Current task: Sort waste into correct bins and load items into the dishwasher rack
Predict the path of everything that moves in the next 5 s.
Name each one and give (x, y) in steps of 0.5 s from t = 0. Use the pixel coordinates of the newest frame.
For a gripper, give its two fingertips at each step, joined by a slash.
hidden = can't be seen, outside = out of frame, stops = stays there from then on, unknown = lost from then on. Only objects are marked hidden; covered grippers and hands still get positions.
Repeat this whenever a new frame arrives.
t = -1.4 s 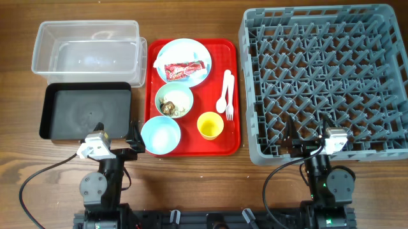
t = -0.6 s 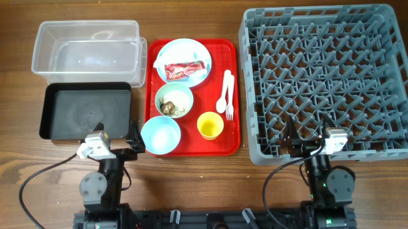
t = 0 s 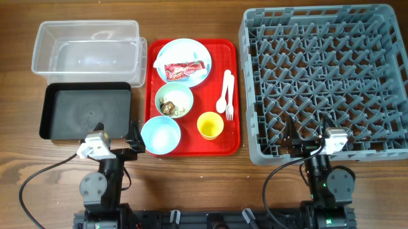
red snack wrapper: (184, 69) (184, 69) (184, 69) (184, 69) (184, 69) (184, 69) (184, 69) (180, 70) (157, 49) (117, 46) (111, 60)
crumpled white napkin: (180, 62) (180, 62) (180, 62) (180, 62) (180, 62) (180, 62) (181, 62) (186, 63) (169, 38) (126, 35) (105, 57)
robot's left gripper: (102, 123)/(134, 119) (102, 123)/(134, 119) (101, 121)/(132, 118) (96, 116)/(130, 114) (91, 72)/(127, 66) (152, 41)/(183, 49) (177, 55)/(198, 69) (183, 62)/(193, 69) (184, 50)/(184, 50) (104, 25)/(104, 25) (91, 37)/(120, 32)
robot's right gripper: (290, 116)/(323, 115) (290, 116)/(324, 115) (294, 112)/(330, 110) (297, 108)/(336, 104) (289, 70)/(328, 60) (277, 57)/(311, 51) (275, 62)/(308, 57) stops

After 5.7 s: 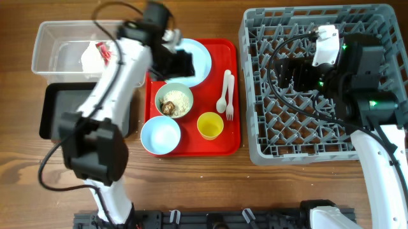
green bowl: (174, 100) (174, 100) (173, 100) (166, 97) (138, 91) (97, 100) (94, 93) (85, 94) (95, 92) (145, 95) (172, 99)
brown food scrap: (168, 107) (168, 107) (167, 107) (160, 105) (133, 98) (91, 112) (91, 118) stops
white rice: (176, 102) (176, 102) (175, 102) (168, 101) (139, 95) (92, 109) (94, 114) (99, 112) stops
robot's left gripper: (171, 75)/(193, 73) (187, 95)/(199, 95) (187, 99)/(196, 100) (192, 102)/(192, 102) (148, 84)/(148, 84) (98, 88)/(98, 88) (88, 83)/(88, 83) (72, 82)/(72, 82) (77, 87)/(77, 87) (178, 89)/(179, 89) (182, 99)/(196, 101)
robot's right gripper: (274, 63)/(307, 59) (274, 63)/(307, 59) (274, 62)/(307, 59) (274, 62)/(307, 59) (274, 62)/(307, 59) (274, 61)/(307, 59) (274, 62)/(307, 59) (274, 62)/(307, 59) (274, 62)/(307, 60) (271, 64)/(302, 64) (270, 65)/(301, 64)

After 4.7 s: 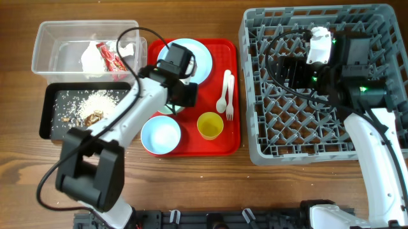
yellow cup: (210, 125) (210, 125) (212, 126) (213, 105) (208, 75) (227, 85) (252, 105) (277, 125) (277, 139) (274, 144) (274, 144)
robot's left gripper: (188, 98)/(188, 98) (185, 92)/(202, 95) (200, 124)/(207, 125) (203, 113)/(203, 113) (196, 74)/(196, 74) (196, 74)/(196, 74) (187, 78)/(196, 70) (157, 85)/(178, 78) (155, 85)/(177, 78) (139, 79)/(164, 70) (112, 78)/(139, 66)
robot's right gripper: (271, 65)/(301, 64) (267, 61)/(296, 60) (265, 61)/(294, 60) (262, 65)/(290, 64) (238, 61)/(244, 53) (209, 76)/(208, 67) (223, 72)/(231, 73) (276, 118)/(298, 124) (263, 130)/(290, 137) (228, 60)/(251, 63) (188, 103)/(199, 104)

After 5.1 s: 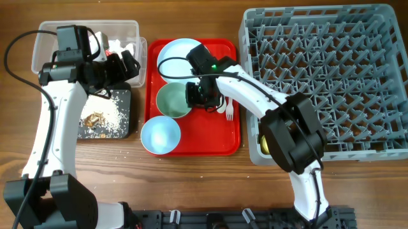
green bowl: (175, 100) (217, 58) hidden (277, 27) (266, 45) (262, 48) stops
light blue bowl: (161, 135) (161, 134) (161, 134) (161, 134) (161, 134) (161, 134) (160, 131) (192, 100) (270, 68) (292, 70) (279, 83)
robot's right gripper: (190, 105)/(196, 106) (235, 65)/(235, 65) outside (285, 20)/(286, 20) (255, 36)/(269, 23) (195, 47)/(227, 36) (170, 130)/(184, 131) (186, 128)/(186, 128) (326, 67)/(326, 67) (300, 69)/(300, 69) (267, 84)/(282, 74)

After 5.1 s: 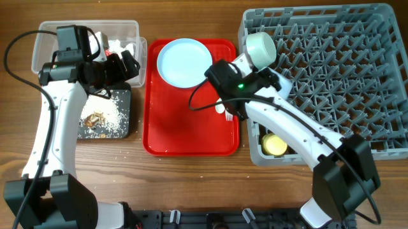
light blue bowl: (276, 86) (266, 98) stops
light blue plate: (184, 63) (184, 63) (184, 63) (184, 63) (184, 63) (179, 74) hidden hidden (297, 29) (299, 31) (299, 33)
robot's right gripper: (260, 89)/(276, 77) (211, 76)/(242, 60) (186, 49)/(218, 44) (193, 67)/(216, 70) (200, 76)/(206, 78) (204, 80)/(204, 80) (246, 34)/(246, 34) (329, 18)/(329, 18) (324, 24)/(325, 24) (285, 36)/(315, 33) (208, 50)/(236, 49)

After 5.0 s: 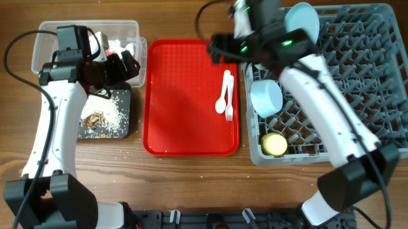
white plastic spoon: (223, 92) (223, 92) (221, 92) (218, 91) (213, 82) (234, 76) (288, 90) (294, 99) stops
white plastic fork: (230, 97) (230, 97) (224, 95) (219, 93) (214, 83) (235, 76) (289, 91) (294, 100) stops
robot's right gripper: (208, 50)/(236, 49) (206, 92)/(229, 97) (215, 93)/(231, 97) (216, 93)/(223, 95) (209, 95)/(210, 95) (247, 58)/(248, 57) (301, 90)/(303, 89) (295, 82)/(308, 81) (312, 75)/(361, 68) (317, 75)/(363, 74) (293, 115)/(328, 114)

